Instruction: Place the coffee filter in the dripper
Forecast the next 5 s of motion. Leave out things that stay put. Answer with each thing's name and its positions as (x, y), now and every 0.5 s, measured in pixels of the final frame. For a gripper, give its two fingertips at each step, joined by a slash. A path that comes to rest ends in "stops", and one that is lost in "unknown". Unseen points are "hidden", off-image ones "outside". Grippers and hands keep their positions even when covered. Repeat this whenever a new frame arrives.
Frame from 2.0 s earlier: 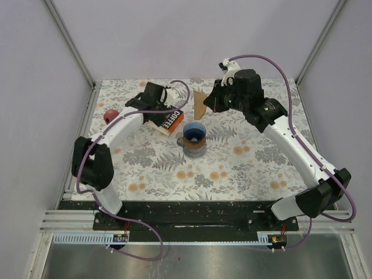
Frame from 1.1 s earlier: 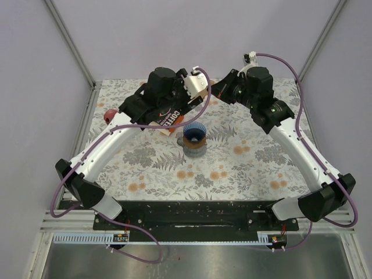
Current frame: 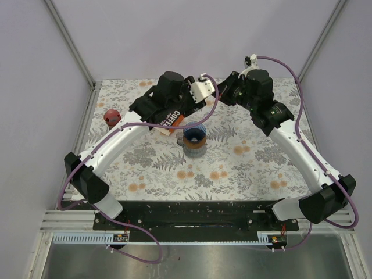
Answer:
brown paper coffee filter: (209, 93) (209, 93) (208, 92) (207, 92) (210, 91) (212, 92) (211, 95) (210, 98) (200, 96) (194, 97) (194, 98)
robot's left gripper: (190, 92)/(197, 105) (189, 94)/(197, 110) (185, 95)/(193, 113) (188, 95)/(195, 110) (192, 97)/(197, 107) (192, 95)/(197, 105) (192, 96)/(198, 105) (197, 103)/(197, 103) (190, 106)/(190, 106) (189, 109)/(189, 109) (189, 109)/(189, 109)
robot's right gripper: (209, 90)/(209, 90) (210, 90)/(210, 90) (211, 89)/(211, 89) (212, 89)/(212, 89) (213, 89)/(213, 89) (212, 89)/(212, 89) (211, 89)/(211, 89) (207, 92)/(208, 93) (196, 103)/(206, 106) (191, 107)/(202, 107) (198, 102)/(202, 102)

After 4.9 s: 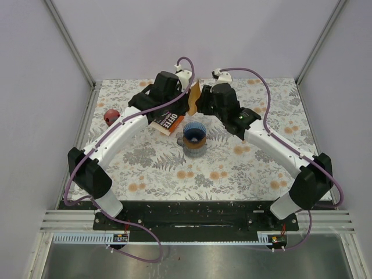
brown paper coffee filter: (194, 98) (195, 97) (198, 105) (197, 122) (195, 129) (194, 128) (192, 128) (191, 128) (191, 129) stops
robot's left gripper: (189, 109)/(189, 109) (186, 107)/(188, 108) (170, 100)/(186, 110) (173, 115)/(189, 121) (178, 120)/(193, 123) (181, 122)/(188, 123) (183, 125)/(184, 125) (185, 126)/(185, 126) (184, 126)/(185, 126) (181, 125)/(187, 126) (171, 118)/(182, 120)
robot's right gripper: (197, 102)/(202, 102) (202, 98)/(202, 98) (202, 111)/(202, 111) (200, 127)/(200, 127) (197, 132)/(197, 132) (198, 130)/(198, 130) (197, 129)/(203, 128) (196, 113)/(197, 113) (192, 128)/(192, 128) (196, 135)/(196, 135) (194, 137)/(194, 137)

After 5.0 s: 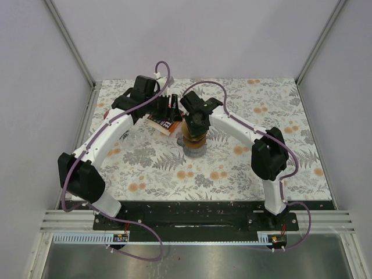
brown paper coffee filter: (194, 130) (194, 130) (194, 130) (194, 129) (195, 130) (195, 129) (195, 129) (195, 128) (198, 127) (219, 120) (240, 115)
blue dripper on glass server with wooden collar: (194, 139) (194, 139) (194, 139) (194, 139) (194, 139) (194, 139) (194, 139) (194, 139) (197, 139) (217, 132) (235, 128)
robot's left gripper: (171, 118)/(182, 119) (174, 129)/(183, 129) (183, 133)/(186, 133) (184, 132)/(186, 132) (182, 131)/(187, 132) (177, 126)/(189, 128) (137, 105)/(152, 105) (114, 111)/(129, 109) (113, 112)/(128, 109) (113, 111)/(127, 109) (109, 116)/(125, 115)
robot's right gripper: (194, 137)/(194, 137) (195, 140)/(195, 140) (194, 140)/(194, 140) (196, 134)/(196, 134) (194, 123)/(194, 123) (197, 116)/(197, 116) (171, 141)/(171, 141) (175, 158)/(175, 158) (182, 153)/(182, 153) (202, 141)/(202, 141) (220, 133)/(220, 133)

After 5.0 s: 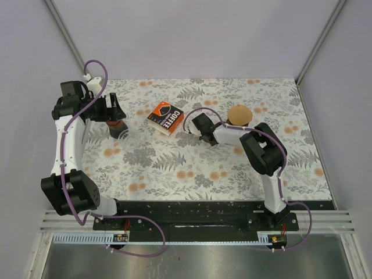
dark carafe with red rim: (116, 124) (116, 124) (116, 124) (116, 124) (120, 125) (142, 135) (163, 145) (178, 151) stops
robot's left gripper: (109, 116)/(125, 115) (93, 106)/(111, 106) (95, 113)/(107, 112) (104, 119)/(108, 119) (106, 118)/(107, 118) (123, 100)/(124, 100) (168, 130)/(168, 130) (176, 140)/(176, 140) (175, 136)/(180, 146) (142, 110)/(155, 120) (117, 129)/(131, 133)
robot's right gripper: (220, 133)/(220, 133) (201, 134)/(206, 124) (191, 131)/(202, 116) (194, 135)/(205, 121) (196, 136)/(207, 121) (197, 130)/(211, 116) (213, 112)/(232, 102) (218, 113)/(237, 104) (217, 113)/(237, 104) (217, 115)/(236, 106) (216, 117)/(235, 107)

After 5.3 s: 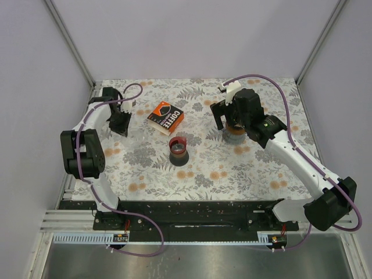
clear ribbed dripper: (131, 138) (138, 138) (169, 130) (177, 134) (178, 136) (180, 139) stops
robot's left gripper: (124, 135)/(126, 136) (129, 133)/(129, 133) (162, 121)/(162, 121) (171, 126)/(171, 126) (172, 130)/(172, 130) (175, 131)/(175, 131) (174, 134)/(174, 134) (170, 128)/(178, 133) (136, 105)/(151, 113) (140, 117)/(147, 132) (148, 113)/(153, 128)

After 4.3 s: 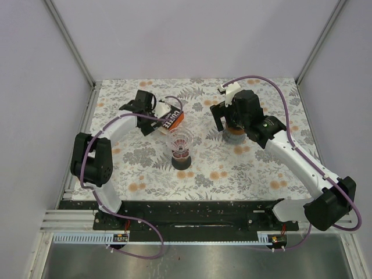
orange and black coffee filter box: (167, 118) (168, 117) (170, 115) (168, 112) (165, 110) (159, 108) (150, 107) stops
brown paper coffee filter: hidden hidden (165, 122) (162, 119) (155, 116) (153, 112) (154, 109) (158, 108) (159, 110) (160, 105) (159, 104)
robot's left gripper: (138, 116)/(147, 130) (145, 111)/(151, 126) (152, 117)/(154, 124) (152, 114)/(152, 114) (141, 113)/(141, 113) (139, 104)/(139, 104) (142, 109)/(142, 109) (147, 112)/(147, 112) (149, 98)/(159, 105) (162, 102)/(168, 109) (160, 95)/(163, 99)
robot's right gripper: (216, 119)/(235, 109) (216, 119)/(235, 109) (217, 121)/(235, 111) (216, 121)/(235, 111) (212, 121)/(230, 110) (183, 92)/(198, 82) (162, 105)/(175, 97) (175, 96)/(175, 96) (175, 97)/(175, 97) (171, 95)/(171, 95) (170, 97)/(170, 97)

